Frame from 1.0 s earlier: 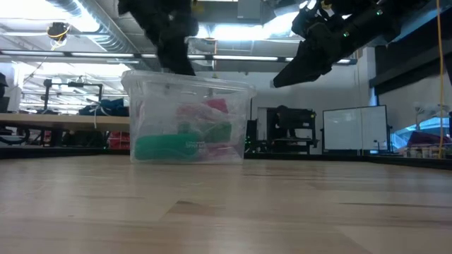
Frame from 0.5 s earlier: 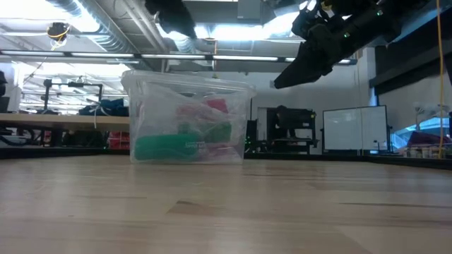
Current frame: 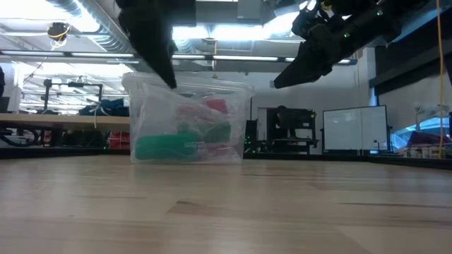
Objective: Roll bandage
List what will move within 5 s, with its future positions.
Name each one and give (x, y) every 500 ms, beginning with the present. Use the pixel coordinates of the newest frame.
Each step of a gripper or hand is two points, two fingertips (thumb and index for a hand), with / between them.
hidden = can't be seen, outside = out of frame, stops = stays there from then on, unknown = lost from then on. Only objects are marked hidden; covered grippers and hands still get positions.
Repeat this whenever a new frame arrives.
clear plastic bin of bandages: (188, 119) (190, 122) (193, 125) stops
robot's left gripper: (174, 86)/(172, 84) (183, 96)/(183, 97) (184, 97)/(186, 99) (178, 102)/(179, 104) (189, 45)/(189, 41) (158, 46)/(158, 45) (149, 56)/(149, 56) (137, 62)/(137, 61) (126, 72)/(125, 71) stops
robot's right gripper: (275, 84)/(276, 87) (275, 84)/(276, 87) (276, 84)/(276, 87) (275, 84)/(276, 87) (281, 48)/(280, 53) (320, 45)/(320, 47) (341, 51)/(341, 53) (350, 59)/(349, 61) (350, 61)/(349, 63) (347, 73)/(347, 75) (348, 73)/(347, 75)

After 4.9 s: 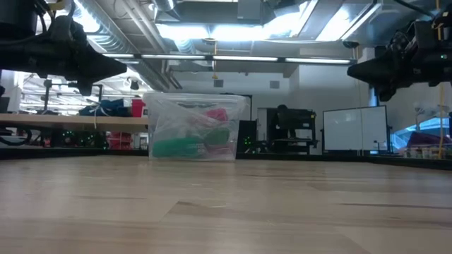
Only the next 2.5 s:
hand on the left: outside outside outside (19, 97)/(18, 105) (58, 106)/(59, 114) (107, 116)/(109, 125)

